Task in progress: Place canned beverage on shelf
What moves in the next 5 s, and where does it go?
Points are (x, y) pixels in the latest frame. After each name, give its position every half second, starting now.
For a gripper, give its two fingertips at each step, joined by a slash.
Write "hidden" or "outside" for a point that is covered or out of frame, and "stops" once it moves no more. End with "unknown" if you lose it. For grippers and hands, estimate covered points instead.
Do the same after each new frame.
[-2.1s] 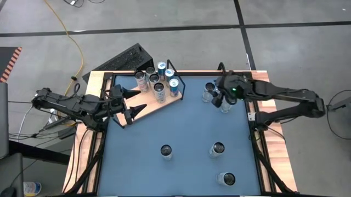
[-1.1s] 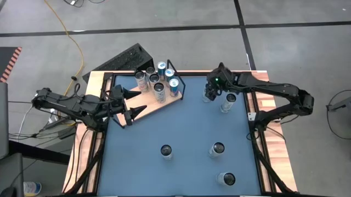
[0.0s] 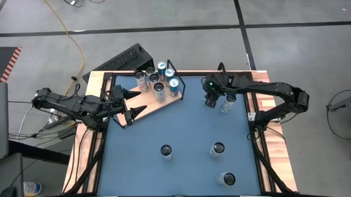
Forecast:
white and pink beverage can: (208, 96) (203, 114) (197, 132) (195, 146) (194, 156) (188, 156) (183, 155) (176, 154) (174, 148) (174, 145) (174, 144)
robot's left gripper: (142, 92)/(147, 106) (145, 98)/(148, 112) (161, 113)/(157, 126) (175, 125)/(166, 133) (182, 135)/(170, 141) (184, 142)/(171, 147) (184, 144)/(172, 149) (180, 152)/(168, 157) (179, 154)/(167, 158) (178, 155)/(169, 158) (178, 154)/(170, 157)
robot's right gripper: (205, 95)/(208, 88) (203, 116)/(201, 107) (202, 136)/(198, 125) (208, 151)/(202, 141) (206, 158)/(200, 148) (201, 156)/(195, 146) (193, 152)/(186, 143) (186, 152)/(180, 143) (183, 146)/(177, 137) (184, 145)/(178, 137) (185, 146)/(176, 133)

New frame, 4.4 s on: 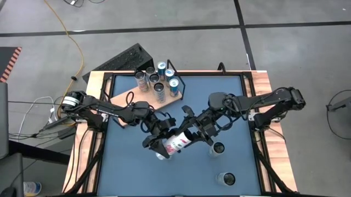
white and pink beverage can: (174, 145) (174, 144) (175, 144) (167, 109) (144, 95) (145, 102) (152, 111) (152, 112) (150, 112) stops
robot's left gripper: (179, 154)/(168, 158) (178, 155)/(170, 157) (177, 154)/(170, 157) (176, 119)/(176, 127) (153, 95)/(157, 104) (154, 101)/(158, 110) (159, 109)/(161, 119) stops
robot's right gripper: (184, 146)/(178, 137) (184, 145)/(176, 133) (195, 143)/(187, 127) (218, 139)/(208, 121) (214, 144)/(204, 127) (188, 118)/(187, 101) (173, 122)/(169, 106) (159, 120)/(155, 103) (155, 124)/(150, 107) (152, 123)/(148, 107) (150, 122)/(146, 107)

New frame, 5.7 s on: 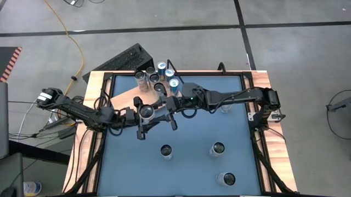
white and pink beverage can: (148, 114) (150, 113) (154, 114) (157, 116) (157, 117) (158, 117) (158, 117) (158, 117) (156, 116) (150, 112) (146, 102)
robot's left gripper: (158, 108)/(160, 121) (154, 109)/(156, 122) (136, 106)/(140, 119) (147, 107)/(148, 123) (152, 106)/(153, 121) (154, 107)/(154, 122) (155, 108)/(155, 123) (156, 111)/(156, 123) (156, 110)/(156, 122) (151, 108)/(151, 119) (143, 91)/(145, 101)
robot's right gripper: (150, 119)/(147, 111) (151, 119)/(149, 110) (156, 121)/(154, 113) (157, 121)/(155, 113) (157, 121)/(155, 113) (157, 122)/(155, 114) (157, 121)/(154, 113) (157, 123)/(154, 115) (157, 124)/(154, 113) (169, 126)/(165, 112) (198, 125)/(192, 110)

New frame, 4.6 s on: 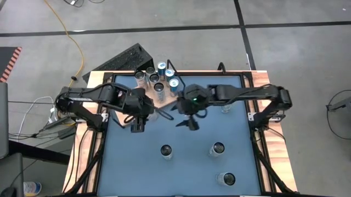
white and pink beverage can: (149, 112) (146, 100) (142, 88) (144, 88) (144, 86) (144, 86) (144, 88) stops
robot's left gripper: (149, 107)/(149, 118) (143, 88)/(144, 98) (141, 81)/(140, 91) (144, 81)/(143, 90) (142, 80)/(143, 88) (140, 81)/(141, 89) (142, 82)/(144, 90) (144, 84)/(145, 91) (145, 83)/(146, 91) stops
robot's right gripper: (176, 125)/(172, 111) (201, 123)/(196, 108) (212, 125)/(206, 109) (213, 127)/(208, 111) (216, 130)/(209, 115) stops

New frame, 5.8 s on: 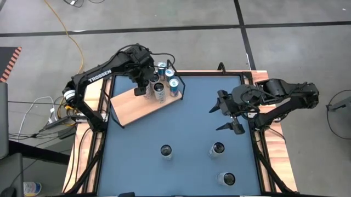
robot's left gripper: (143, 80)/(144, 90) (143, 74)/(145, 85) (146, 90)/(146, 92) (148, 93)/(148, 93) (146, 90)/(146, 91) (144, 90)/(144, 90) (150, 92)/(150, 92) (147, 90)/(147, 90) (144, 87)/(144, 87) (151, 97)/(151, 97) (162, 121)/(162, 121)
robot's right gripper: (216, 130)/(210, 114) (216, 130)/(211, 114) (218, 130)/(213, 115) (217, 130)/(212, 115) (217, 130)/(212, 115) (217, 130)/(212, 115) (217, 130)/(212, 115) (217, 130)/(212, 115) (217, 130)/(212, 115) (212, 131)/(207, 116) (207, 140)/(203, 127)

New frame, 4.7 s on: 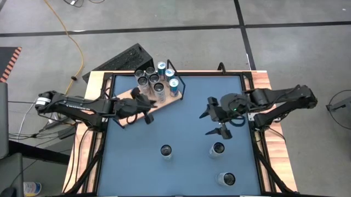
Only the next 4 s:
white and pink beverage can: (217, 150) (217, 150) (217, 150) (217, 150) hidden hidden hidden (207, 139) (186, 141)
robot's left gripper: (157, 102)/(157, 102) (162, 127)/(162, 130) (160, 132)/(158, 144) (160, 133)/(157, 147) (159, 134)/(156, 147) (159, 132)/(157, 146) (159, 131)/(157, 144) (159, 126)/(159, 139) (164, 127)/(158, 138)
robot's right gripper: (205, 134)/(200, 119) (210, 141)/(208, 128) (218, 137)/(218, 125) (217, 151)/(215, 138) (217, 158)/(214, 143) (216, 157)/(215, 142) (216, 153)/(214, 144) (208, 143)/(205, 134) (195, 147)/(188, 138)

